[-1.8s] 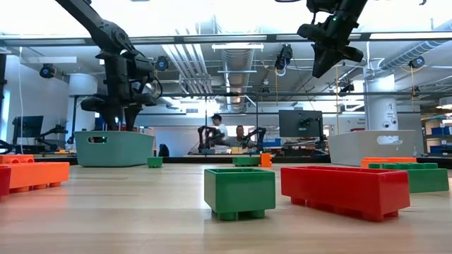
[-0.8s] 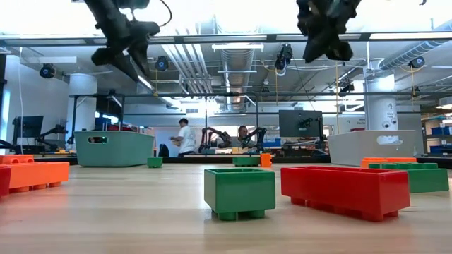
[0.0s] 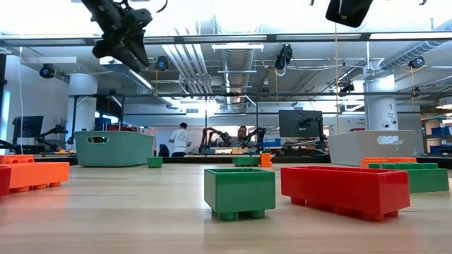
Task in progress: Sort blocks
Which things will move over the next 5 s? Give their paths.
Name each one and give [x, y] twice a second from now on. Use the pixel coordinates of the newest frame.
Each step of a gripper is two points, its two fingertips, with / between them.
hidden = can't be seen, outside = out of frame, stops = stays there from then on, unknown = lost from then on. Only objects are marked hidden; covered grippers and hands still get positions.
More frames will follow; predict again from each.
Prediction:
long green block: [409, 177] [409, 177] [409, 177] [401, 176] [385, 161] [334, 90] [321, 97] [353, 97] [365, 116] [364, 128] hidden
left gripper: [139, 72]/[148, 66] [141, 72]/[150, 66] [139, 72]/[148, 66] [139, 72]/[148, 66] [140, 72]/[149, 66] [143, 71]/[152, 64] [145, 69]/[154, 63] [145, 69]/[154, 63] [145, 69]/[154, 63] [145, 69]/[154, 63] [150, 63]/[159, 55]
right gripper: outside [372, 68]/[419, 41] [374, 156]/[429, 147] [387, 169]/[431, 168] [390, 165]/[419, 170] [349, 90]/[352, 95] [317, 99]/[333, 100] [350, 100]/[366, 101] [362, 119]/[378, 119] [360, 131]/[375, 131] [353, 124]/[369, 124]

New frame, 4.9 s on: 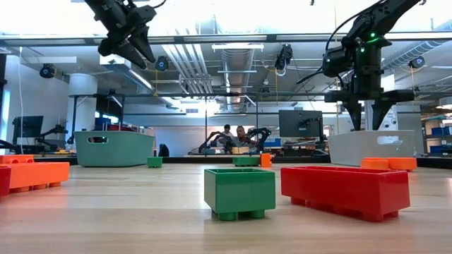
square green block: [239, 193] [239, 193] [239, 193] [239, 193] [239, 193] [239, 193] [239, 193] [239, 193] [239, 193] [208, 193] [185, 195]
left gripper: [145, 69]/[155, 63] [169, 37]/[177, 24] [200, 5]/[201, 1] [237, 11]/[241, 7] [291, 59]/[299, 54] [333, 105]/[343, 99] [321, 137]/[340, 131] [317, 155]/[347, 150] [325, 168]/[359, 162] [333, 200]/[366, 186] [341, 216]/[368, 200]
right gripper: [357, 131]/[375, 131] [335, 95]/[343, 97] [332, 58]/[337, 61] [338, 45]/[342, 49] [338, 46]/[342, 51] [338, 47]/[342, 52] [346, 51]/[350, 56] [349, 52]/[354, 57] stops

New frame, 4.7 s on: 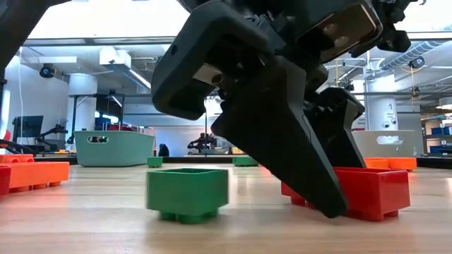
long red block: [346, 191] [342, 183] [321, 133] [294, 62] [170, 16] hidden hidden hidden hidden hidden hidden
left gripper: [336, 216]/[369, 198] [340, 206]/[363, 190] [325, 145]/[340, 135] [304, 64]/[309, 63] [170, 25]/[178, 21] outside outside outside outside outside outside
right gripper: [349, 52]/[354, 57] [349, 52]/[354, 57] [349, 53]/[354, 58] [349, 53]/[354, 58] [346, 55]/[350, 60] [333, 65]/[338, 69] [319, 70]/[324, 74] [313, 69]/[318, 73] [312, 68]/[317, 72] [310, 59]/[314, 64] [298, 28]/[302, 33]

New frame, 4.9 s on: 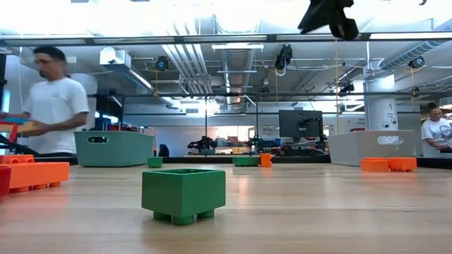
orange block: [266, 160] [266, 160] [266, 160] [266, 160] [266, 160] [266, 160] [266, 160] [265, 160] [266, 148] [269, 129] hidden
left gripper: outside outside outside [136, 28]/[142, 7] [126, 32]/[133, 15] [119, 35]/[127, 21] [119, 35]/[127, 21] [119, 35]/[127, 21] [119, 33]/[126, 17] [121, 32]/[124, 12] outside
right gripper: [298, 28]/[302, 33] outside outside [267, 68]/[276, 72] [258, 95]/[271, 99] [257, 135]/[273, 135] [260, 157]/[275, 155] [260, 164]/[273, 163] [266, 152]/[275, 151] [270, 133]/[280, 132] outside

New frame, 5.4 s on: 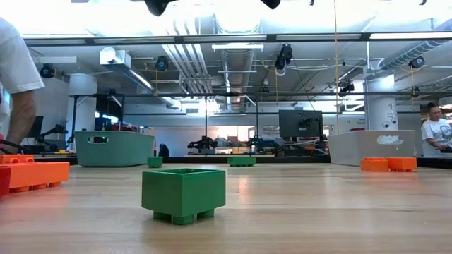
orange block: hidden hidden hidden hidden hidden [141, 53] [122, 80] [119, 111] [115, 128] hidden hidden
left gripper: outside outside outside outside outside [136, 51]/[146, 48] [116, 79]/[129, 77] [111, 114]/[125, 111] [110, 126]/[121, 126] [113, 126]/[124, 127] [132, 95]/[143, 93]

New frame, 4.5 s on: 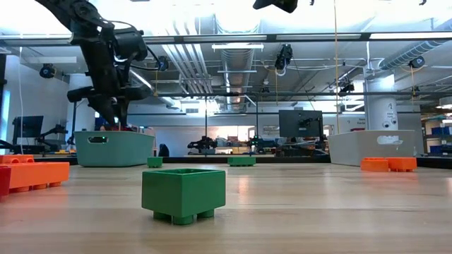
left gripper: [113, 126]/[124, 127] [132, 95]/[143, 93] [141, 52]/[145, 40] outside [86, 48]/[95, 29] [76, 73]/[91, 57] [58, 114]/[84, 103] [44, 151]/[77, 146] [44, 173]/[73, 173] [41, 184]/[67, 188] [41, 184]/[65, 188]

